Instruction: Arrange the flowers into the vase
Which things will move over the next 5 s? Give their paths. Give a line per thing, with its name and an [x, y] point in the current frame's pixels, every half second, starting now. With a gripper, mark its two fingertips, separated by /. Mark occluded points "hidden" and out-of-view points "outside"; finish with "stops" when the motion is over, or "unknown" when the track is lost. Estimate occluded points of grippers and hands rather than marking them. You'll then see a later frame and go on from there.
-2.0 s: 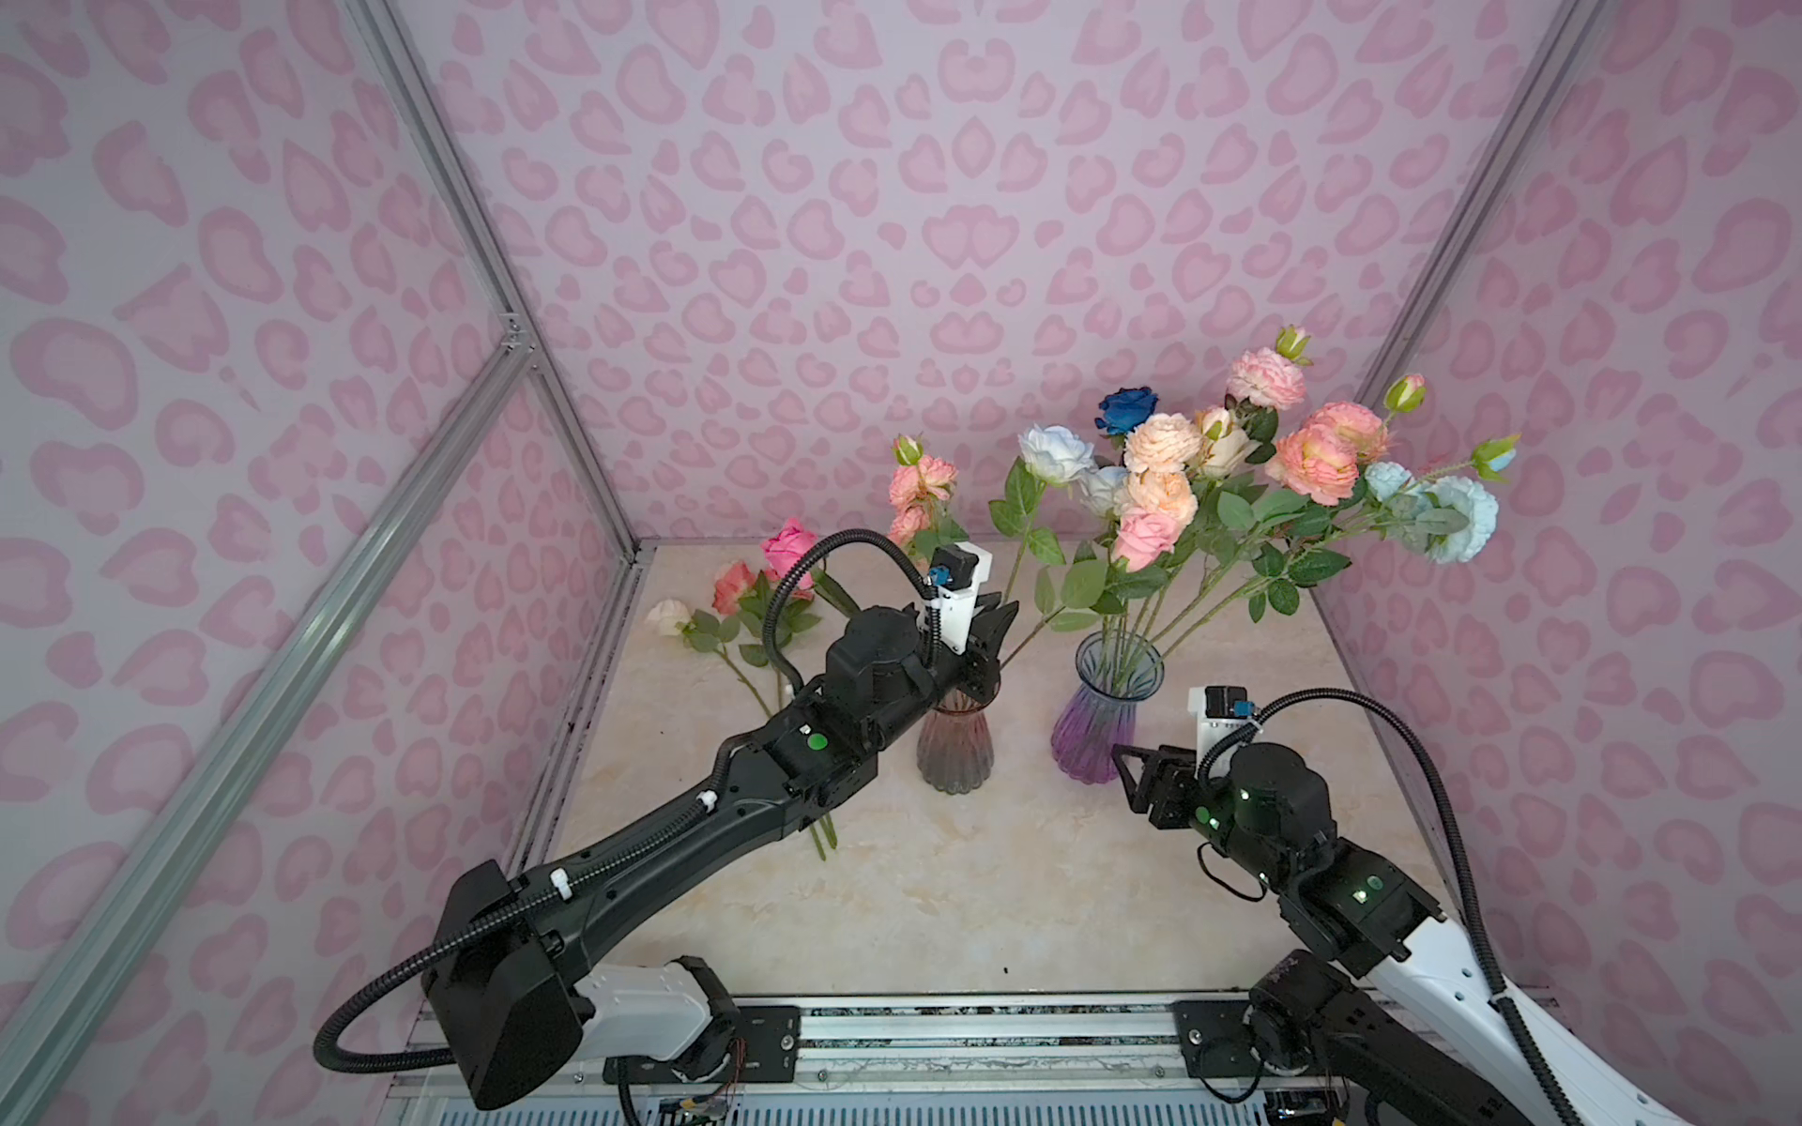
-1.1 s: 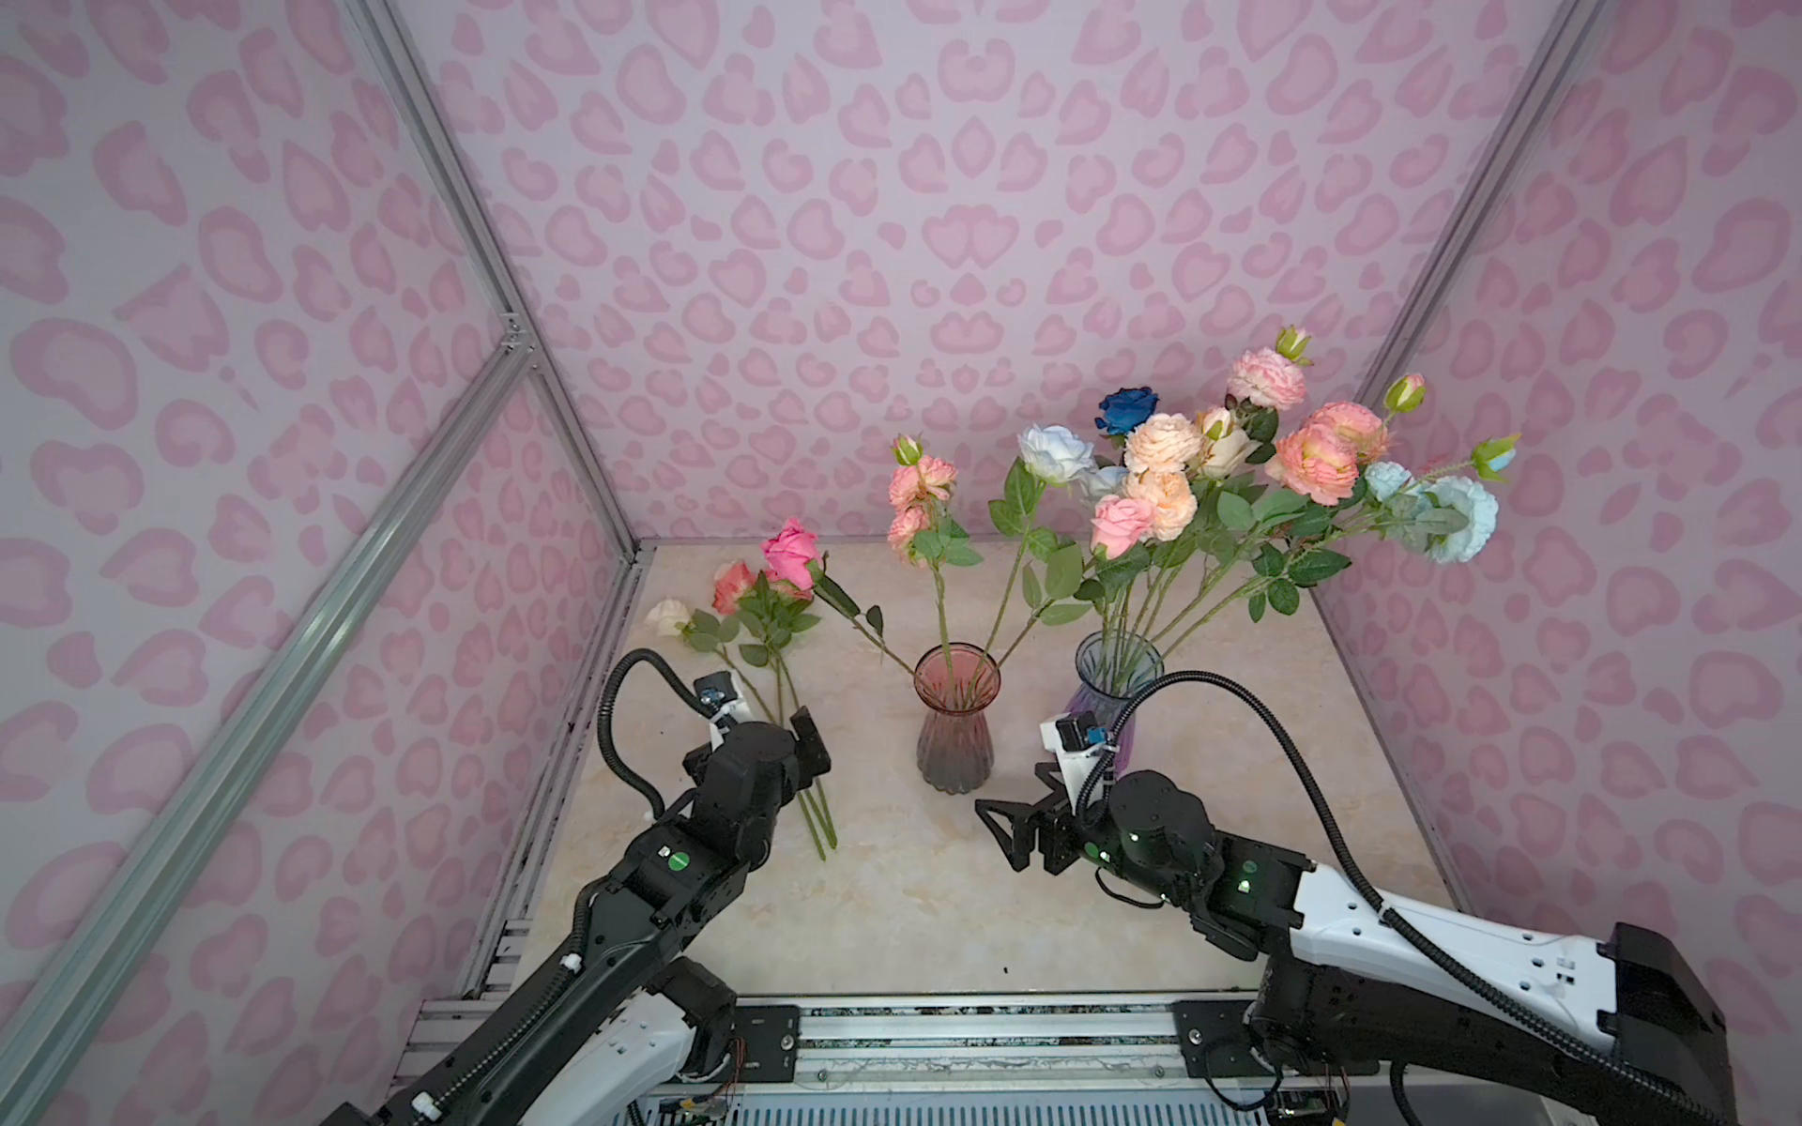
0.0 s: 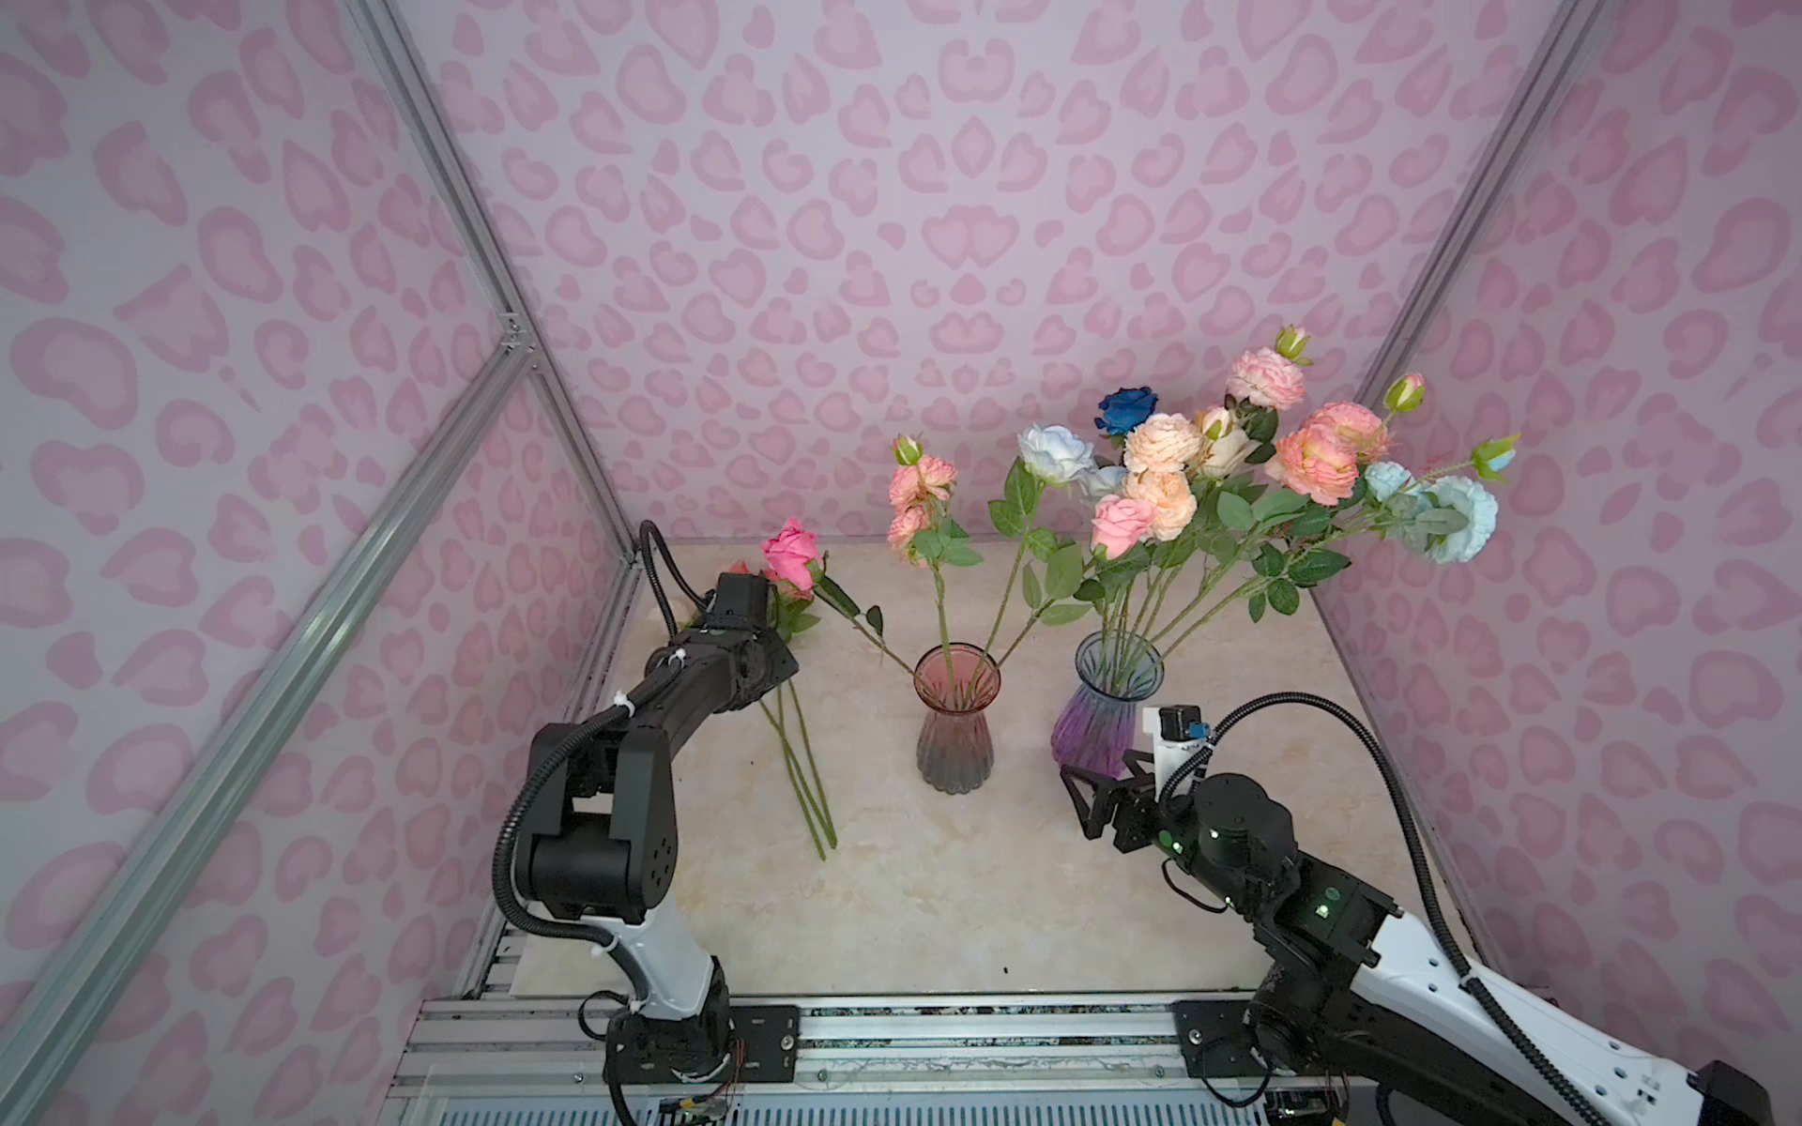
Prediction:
coral pink rose: [780, 684] [780, 684] [780, 684] [780, 684] [780, 684] [782, 673] [760, 622] [707, 576] [657, 494] [742, 403] [966, 414]
robot's left gripper: [750, 683]/[779, 664] [757, 674]/[788, 658] [771, 671]/[798, 663] [790, 679]/[800, 676] [788, 688]/[799, 686] [793, 686]/[796, 686] [784, 616]/[787, 616] [726, 590]/[729, 589] [709, 569]/[712, 569] [805, 525]/[809, 527] [1012, 533]/[1016, 536]
robot's right gripper: [1064, 769]/[1123, 755] [1066, 768]/[1124, 754] [1065, 771]/[1122, 758] [1064, 771]/[1121, 758] [1068, 768]/[1125, 755] [1069, 768]/[1125, 756] [1069, 765]/[1125, 752] [1071, 762]/[1127, 749] [1074, 752]/[1128, 737] [1081, 737]/[1137, 722] [1084, 737]/[1141, 723]

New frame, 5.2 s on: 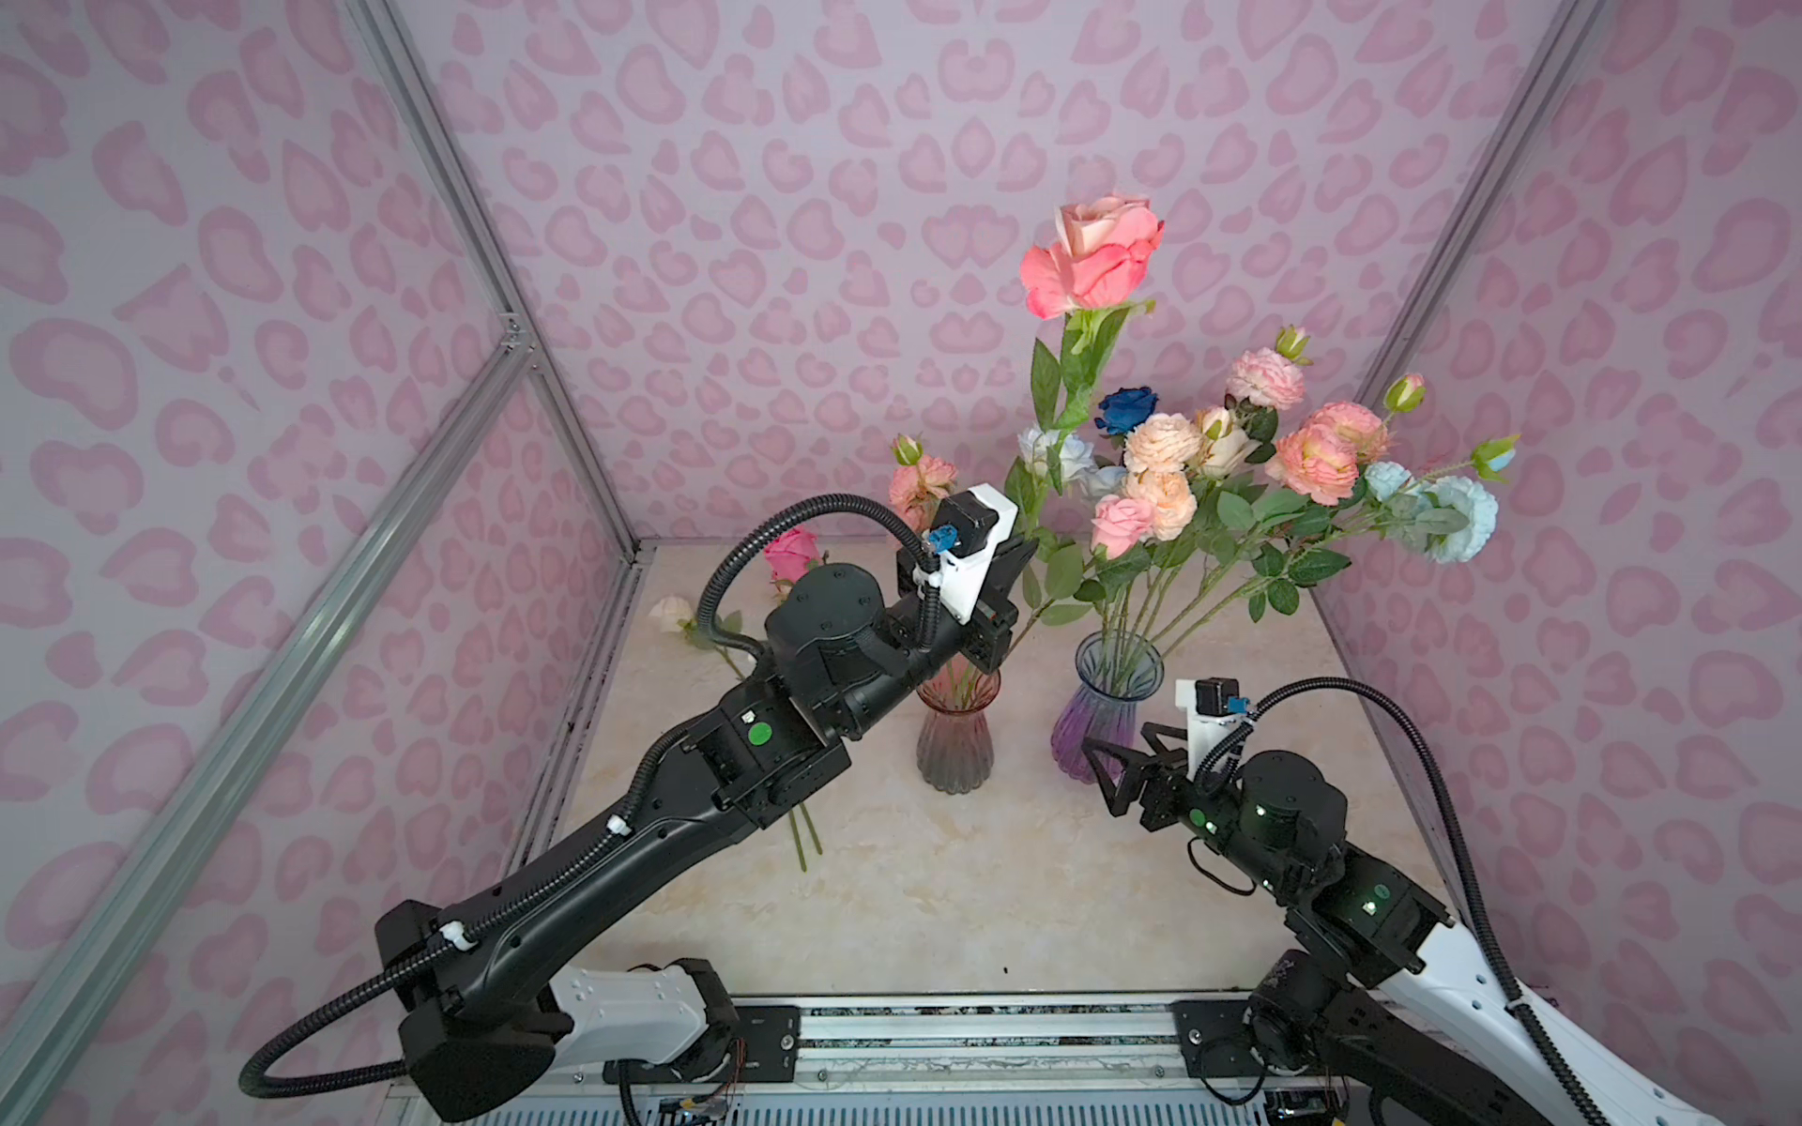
coral pink rose: [1045, 439] [1056, 460] [1047, 482] [1040, 491] [1028, 498] [1005, 504] [991, 540] [996, 555] [1000, 571] [1005, 586] [1010, 586]
robot's left gripper: [1033, 539]/[1037, 542] [1044, 547]/[1048, 550] [1032, 559]/[1035, 561] [1022, 560]/[1025, 562] [1012, 566]/[1016, 568] [1000, 566]/[1004, 568] [985, 590]/[988, 591] [974, 604]/[978, 605] [968, 617]/[972, 618] [956, 603]/[1010, 626] [829, 633]/[894, 656]

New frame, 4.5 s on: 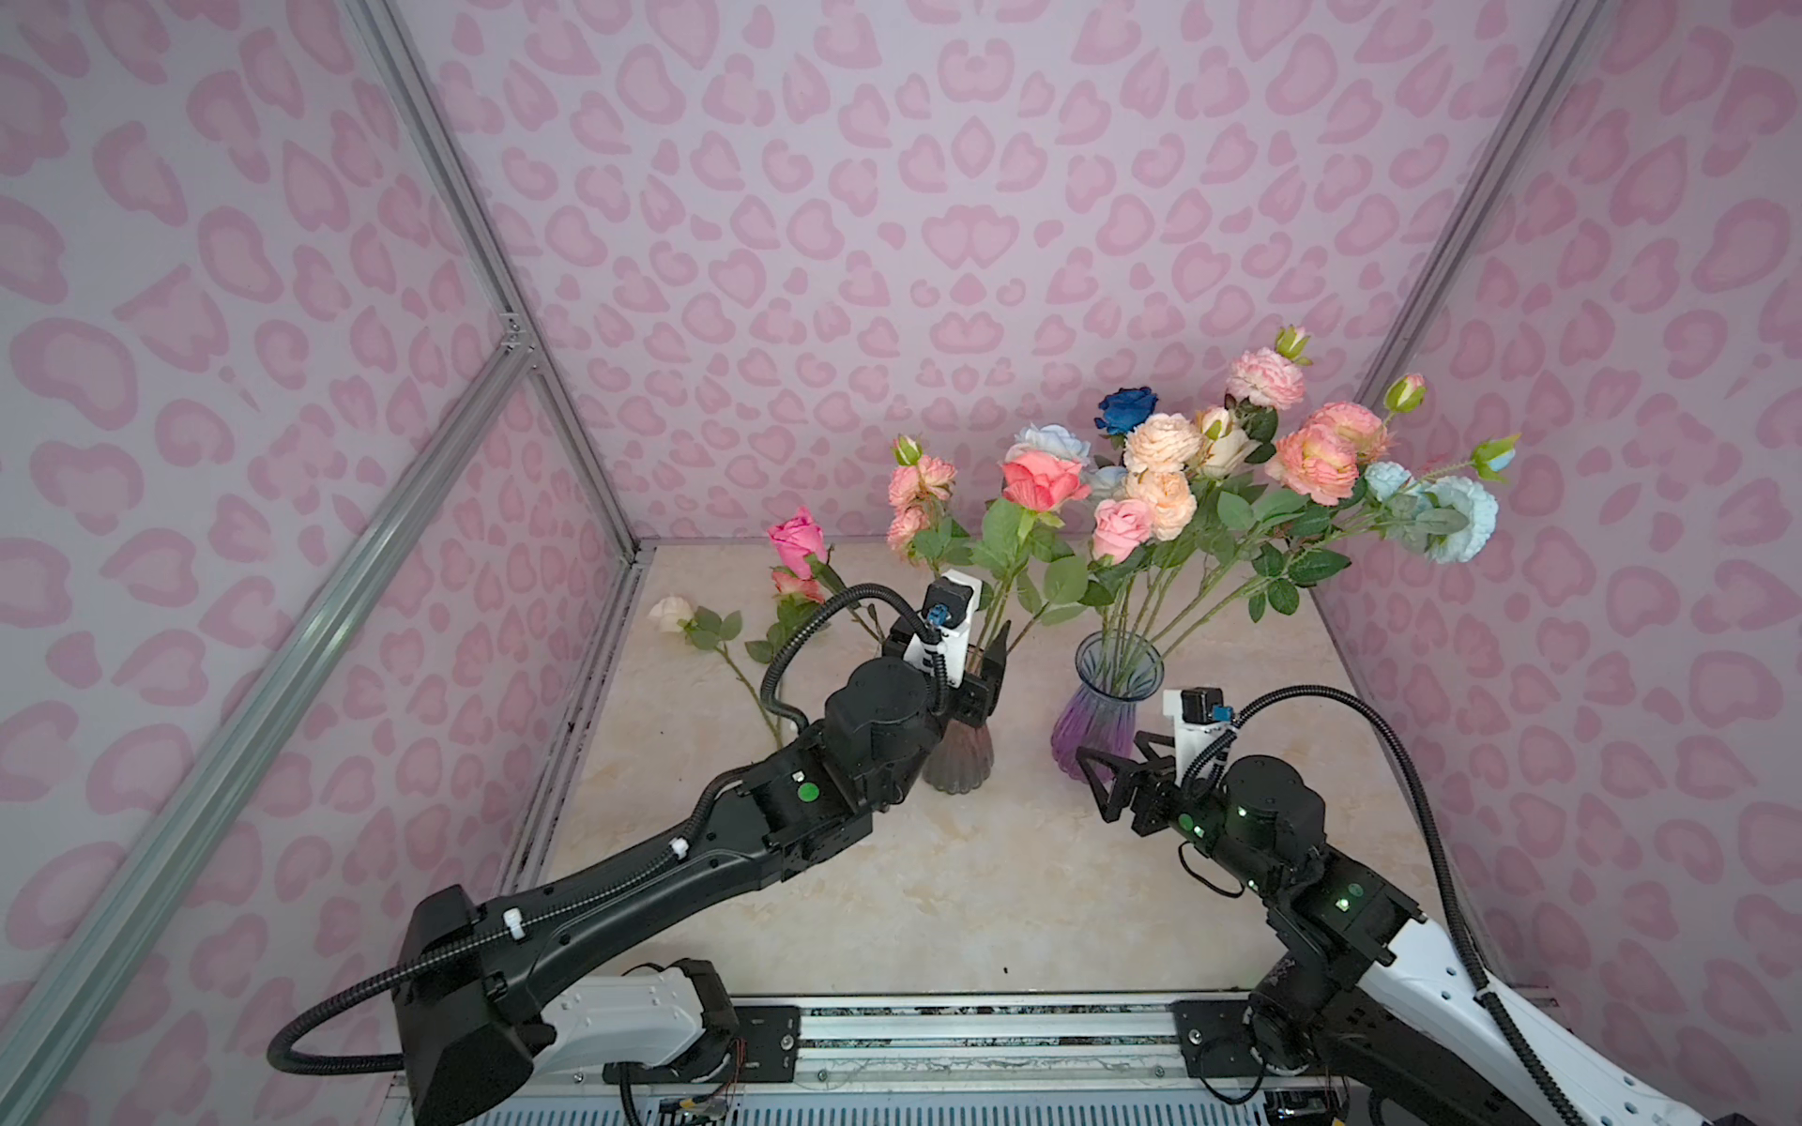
coral pink rose: [783, 704] [783, 704] [783, 704] [783, 704] [783, 704] [783, 704] [788, 700] [791, 688] [766, 650] [727, 586] [716, 494]
robot's left gripper: [956, 603]/[1010, 627] [829, 634]/[893, 656] [643, 697]/[704, 675] [713, 718]/[752, 689] [736, 701]/[765, 679] [751, 669]/[775, 656] [769, 683]/[786, 677] [786, 666]/[788, 666] [777, 642]/[780, 641] [699, 580]/[702, 579] [723, 515]/[726, 515]

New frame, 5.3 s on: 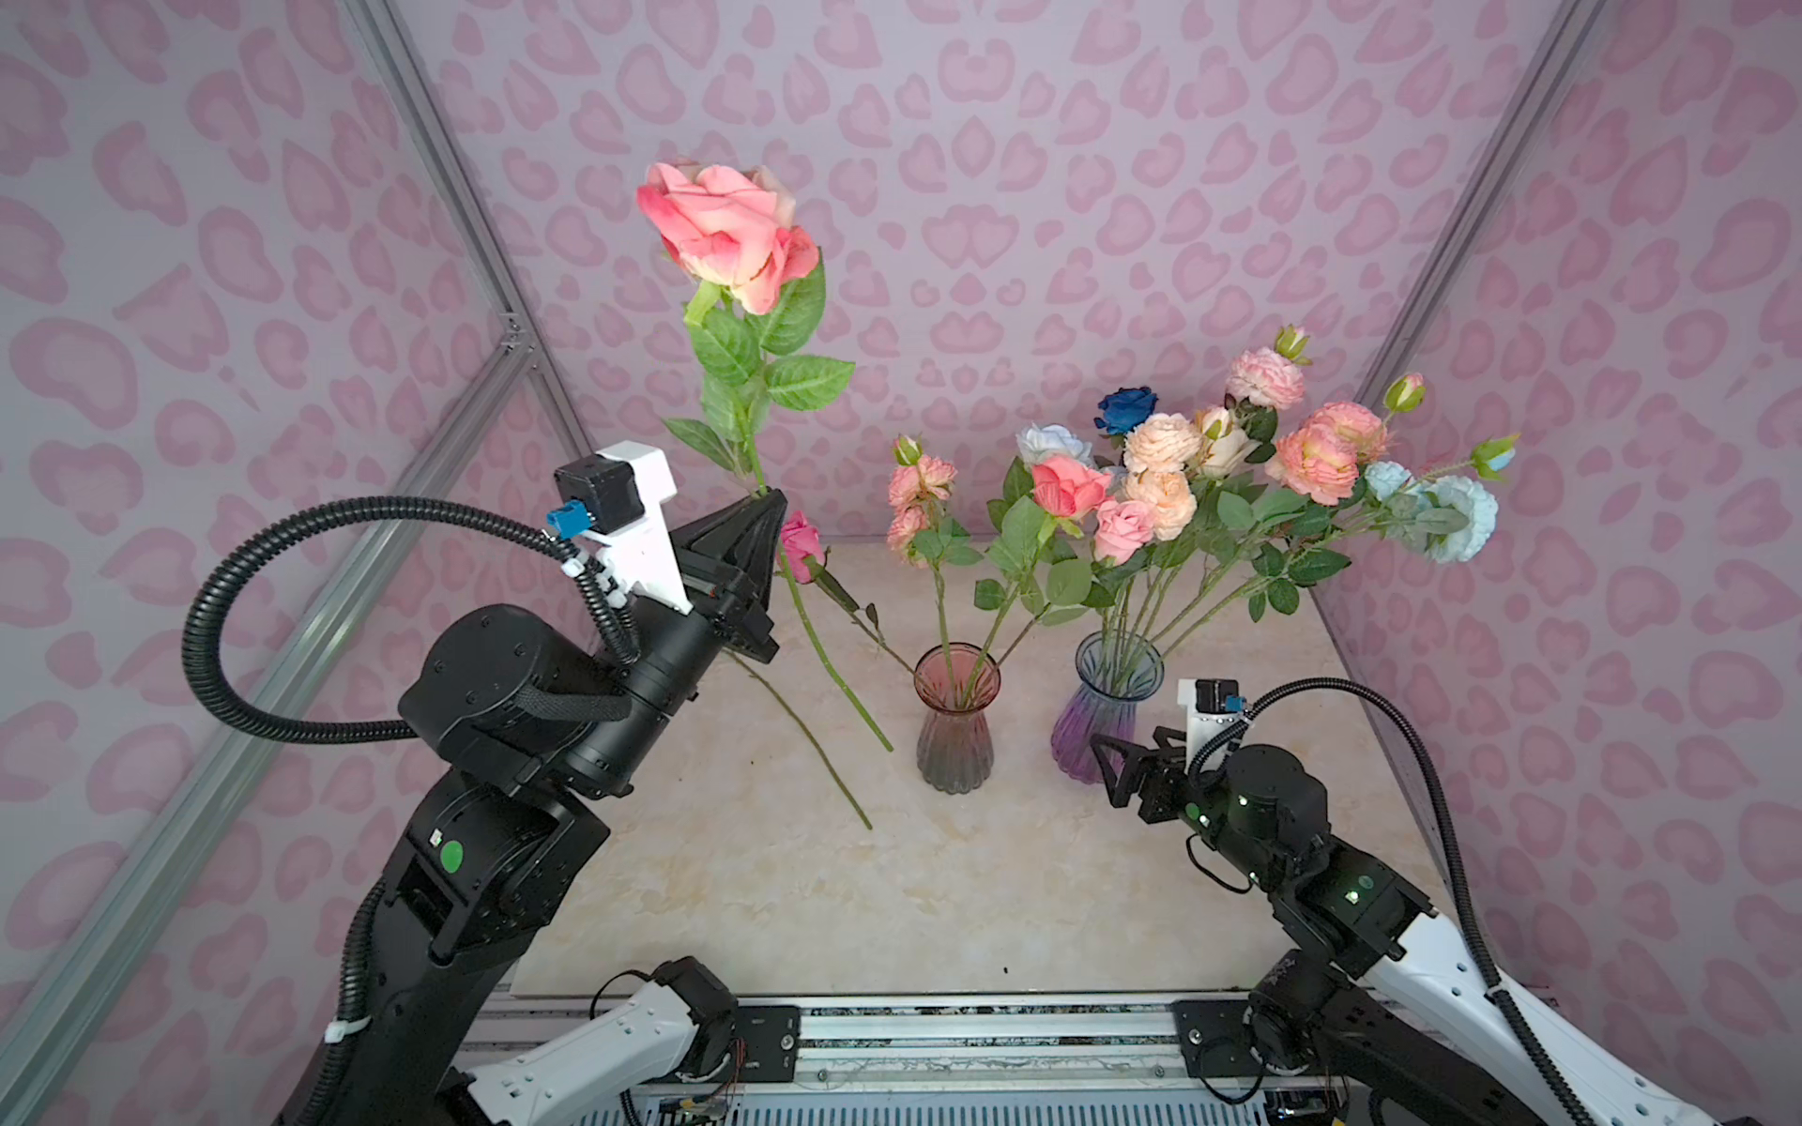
coral pink rose: [769, 439] [940, 424] [1013, 433] [1045, 442] [1018, 443] [1018, 458] [1023, 487] [1006, 556] [999, 581] stops
robot's left gripper: [785, 494]/[789, 495] [927, 491]/[931, 494] [1012, 513]/[1016, 516] [1005, 515]/[1009, 518] [985, 487]/[989, 489] [984, 486]/[987, 488] [990, 502]/[994, 504] [971, 557]/[989, 564] [882, 568]/[945, 585] [681, 646]/[749, 628] [664, 709]/[704, 674]

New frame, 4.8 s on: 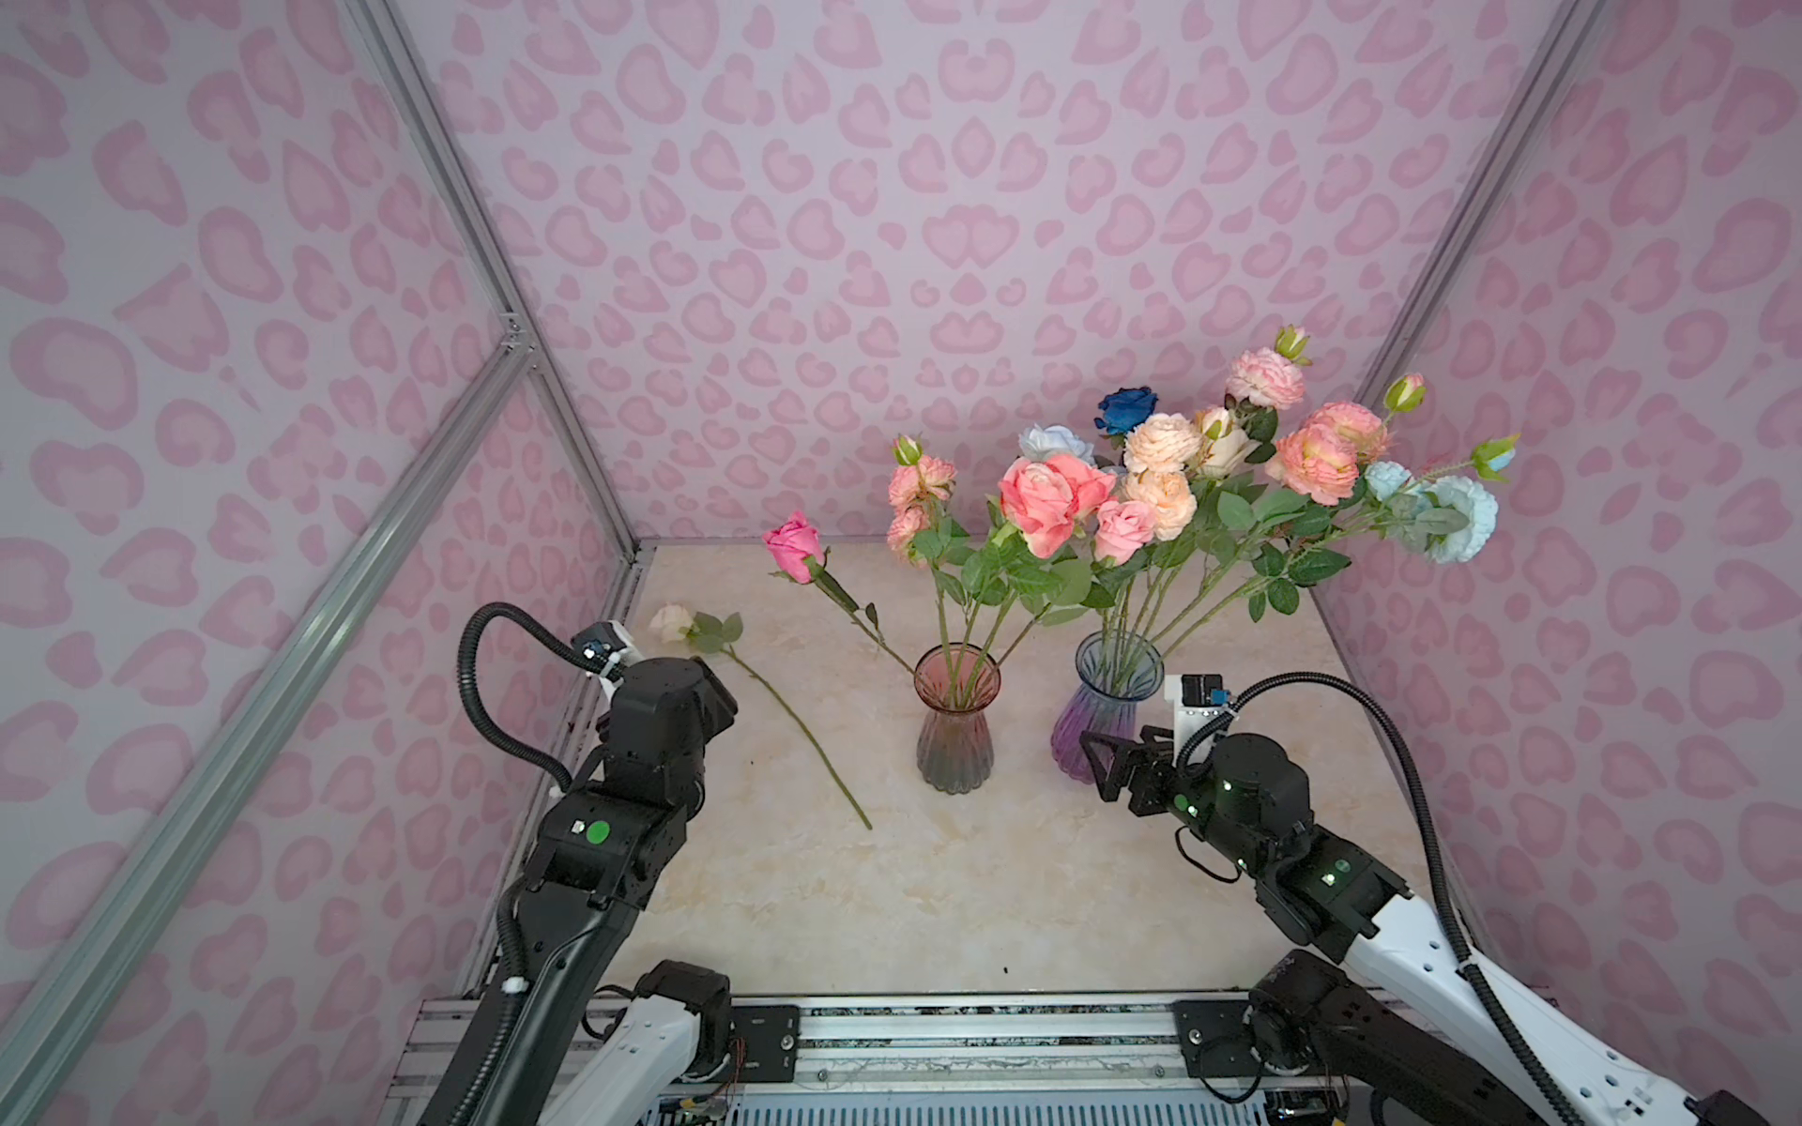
cream white rose: [766, 695] [766, 695] [762, 701] [759, 707] [754, 699] [748, 656] [758, 586] [767, 516] [899, 463] [967, 422] [964, 474]
robot's left gripper: [644, 695]/[695, 662] [713, 688]/[743, 663] [753, 691]/[774, 674] [759, 688]/[762, 686] [751, 683]/[753, 682] [731, 633]/[732, 632] [723, 564]/[725, 564] [782, 529]/[784, 529] [903, 514]/[905, 515] [999, 464]/[1001, 465] [989, 496]/[992, 497]
robot's right gripper: [1083, 736]/[1141, 731] [1048, 762]/[1102, 751] [1051, 753]/[1106, 742] [1054, 753]/[1108, 742] [1057, 751]/[1111, 741] [1059, 748]/[1114, 739] [1065, 742]/[1121, 732] [1081, 739]/[1139, 731] stops

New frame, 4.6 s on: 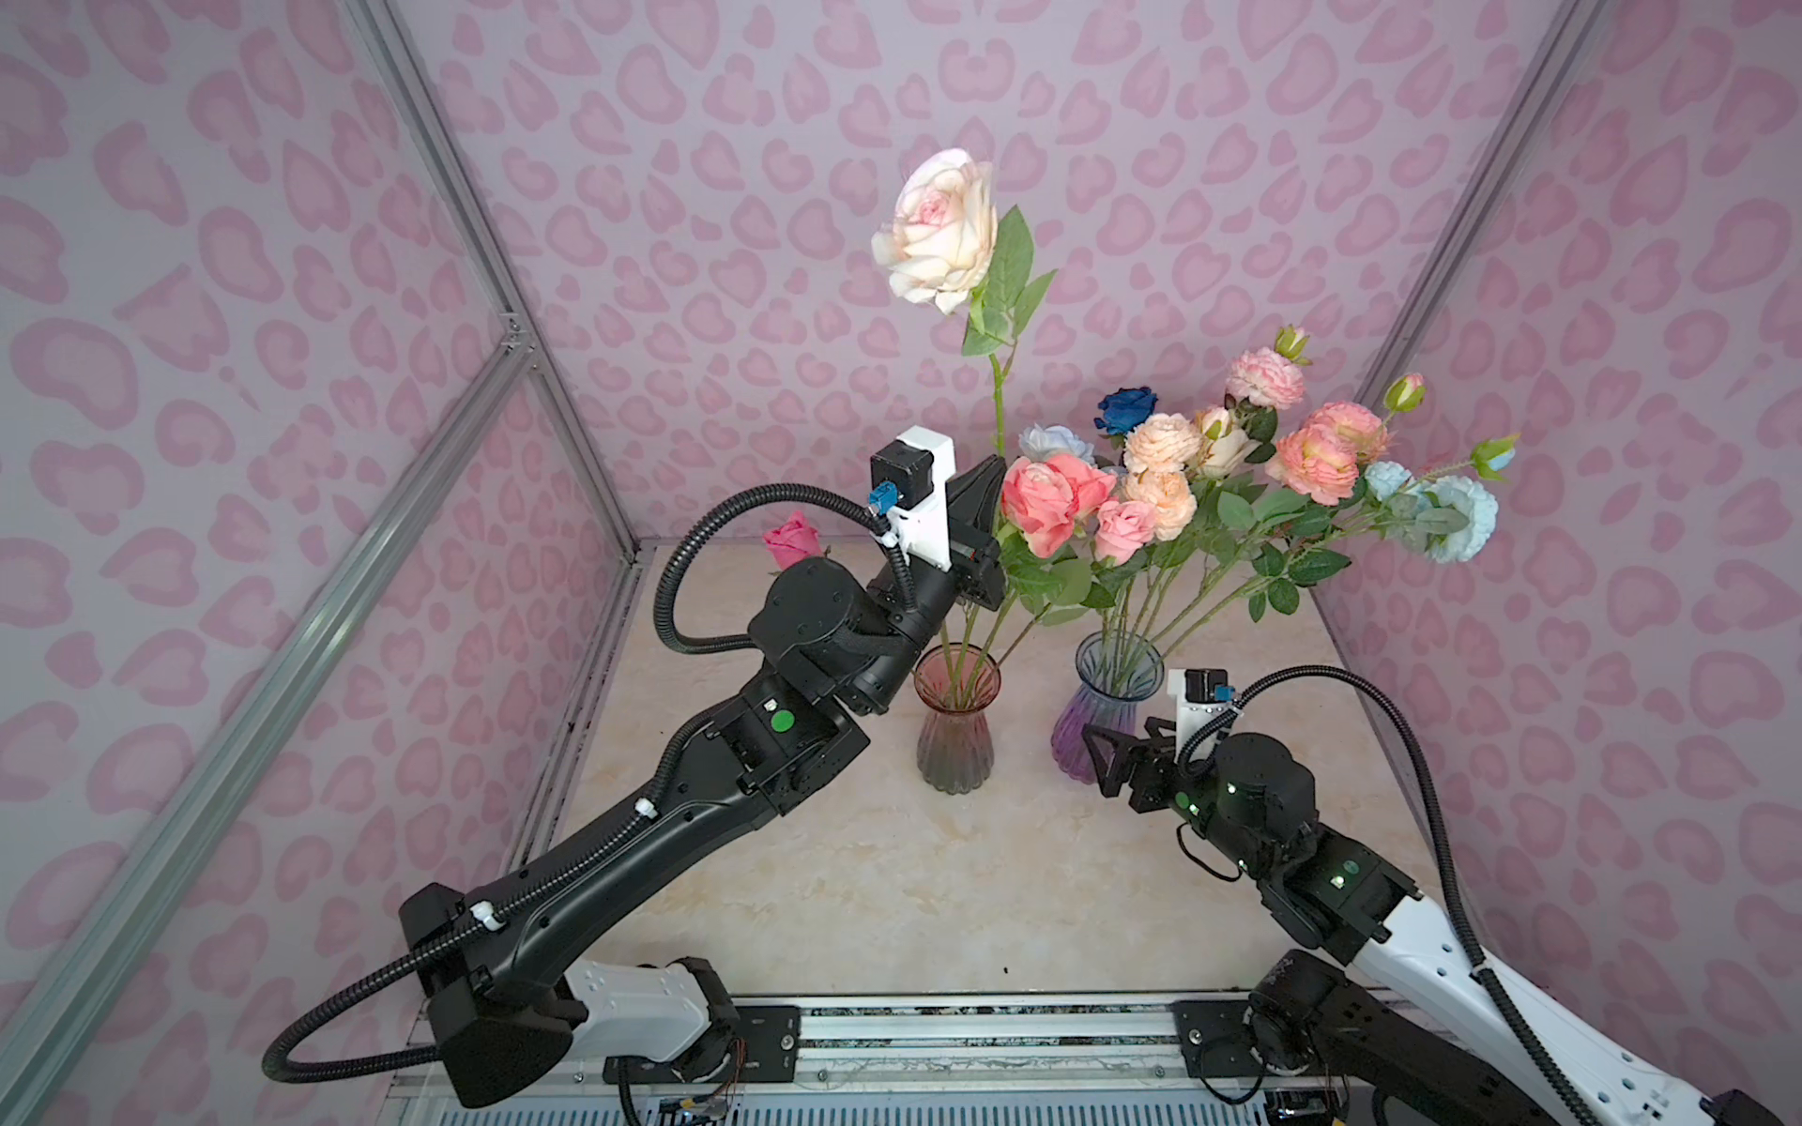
cream white rose: [977, 414] [961, 489] [944, 564] [939, 592] stops
robot's left gripper: [1001, 462]/[1004, 463] [986, 510]/[989, 511] [962, 578]/[964, 579] [901, 622]/[924, 629] [810, 727]/[848, 725] [762, 742]/[818, 722] [756, 737]/[813, 717] [730, 717]/[808, 691] [686, 717]/[772, 693] [657, 724]/[735, 702] [669, 709]/[740, 694]
robot's right gripper: [1086, 728]/[1146, 722] [1085, 728]/[1146, 723] [1072, 729]/[1131, 723] [1081, 726]/[1140, 719] [1189, 726]/[1241, 746] [1176, 721]/[1212, 752] [1127, 717]/[1162, 742] [1184, 704]/[1230, 740] [1270, 718]/[1338, 765] [1244, 699]/[1332, 712] [1212, 710]/[1289, 721]

